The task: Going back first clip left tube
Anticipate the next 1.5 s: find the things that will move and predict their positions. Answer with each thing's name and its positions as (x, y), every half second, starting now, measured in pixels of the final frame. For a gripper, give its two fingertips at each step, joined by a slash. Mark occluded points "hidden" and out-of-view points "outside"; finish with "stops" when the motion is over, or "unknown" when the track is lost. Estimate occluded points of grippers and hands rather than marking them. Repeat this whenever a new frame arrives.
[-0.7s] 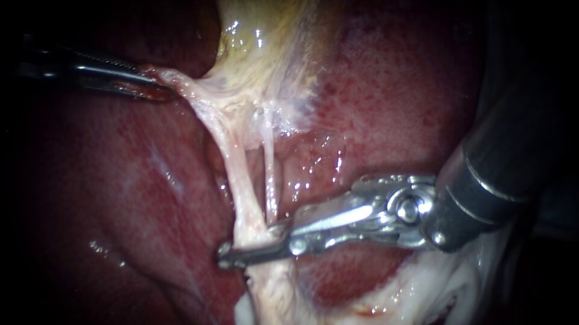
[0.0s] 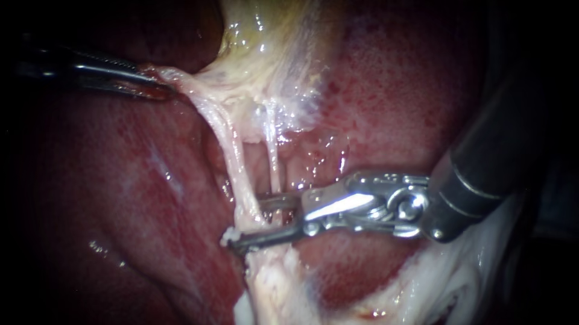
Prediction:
thick pale tissue tube (cystic duct): (238, 175) (237, 175) (248, 177) (259, 178)
left gripper: (176, 85)/(172, 96) (177, 86)/(172, 97) (195, 101)/(189, 111) (212, 115)/(206, 126)
right gripper: (242, 204)/(228, 246) (305, 174)/(299, 230) (329, 165)/(327, 224) (353, 156)/(354, 218)

